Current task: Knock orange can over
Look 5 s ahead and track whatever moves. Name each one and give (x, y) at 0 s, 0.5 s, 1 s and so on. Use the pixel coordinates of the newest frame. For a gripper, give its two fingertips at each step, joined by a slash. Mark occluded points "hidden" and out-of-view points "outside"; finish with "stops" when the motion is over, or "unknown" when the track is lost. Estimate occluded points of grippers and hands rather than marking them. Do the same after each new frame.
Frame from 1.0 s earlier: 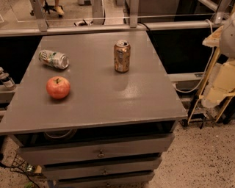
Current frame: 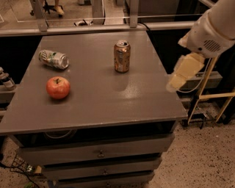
orange can: (122, 57) (122, 57) (122, 57) (122, 57) (122, 57) (122, 57) (119, 58) (119, 58) (129, 54) (135, 60) (140, 67)
robot gripper: (170, 89)/(180, 43) (146, 77)/(161, 42) (131, 71)/(149, 41) (123, 69)/(141, 40) (115, 67)/(135, 39) (111, 66)/(128, 41) (110, 64)/(123, 46) (114, 63)/(122, 50) (125, 59)/(130, 47) (133, 66)/(136, 54) (139, 74)/(140, 61)

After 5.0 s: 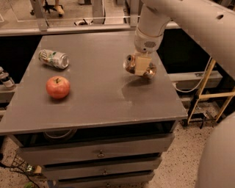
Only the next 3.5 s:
orange can: (140, 67) (139, 71) (137, 74) (135, 75) (134, 76) (135, 77) stops
robot gripper: (139, 74)/(140, 61) (137, 79)/(138, 65) (136, 82)/(135, 68) (134, 84)/(132, 70) (133, 86)/(131, 69) (134, 88)/(129, 66) (140, 88)/(129, 55) (145, 87)/(130, 47)

